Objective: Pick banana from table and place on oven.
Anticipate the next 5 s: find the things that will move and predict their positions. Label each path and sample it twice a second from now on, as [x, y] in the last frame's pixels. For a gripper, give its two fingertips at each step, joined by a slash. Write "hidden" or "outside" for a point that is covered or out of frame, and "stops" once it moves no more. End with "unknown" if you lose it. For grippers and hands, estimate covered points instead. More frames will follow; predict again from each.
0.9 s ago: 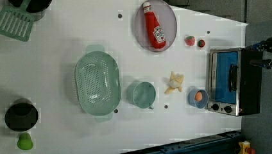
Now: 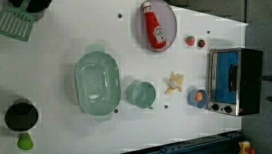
peeled toy banana: [175, 83] [175, 83] [175, 83] [175, 83] [176, 83] [177, 82] [192, 84] [224, 80] [256, 77] [263, 78] [256, 82]
black robot gripper: [259, 78]/[271, 92] [226, 75]/[237, 89] [192, 73]/[203, 86] [175, 79]/[184, 90] [167, 83]/[173, 89] [169, 84]/[173, 87] [185, 86]/[189, 89] [219, 81]/[222, 85] [252, 76]/[255, 81] [260, 77]/[264, 82] [258, 80]/[265, 87]

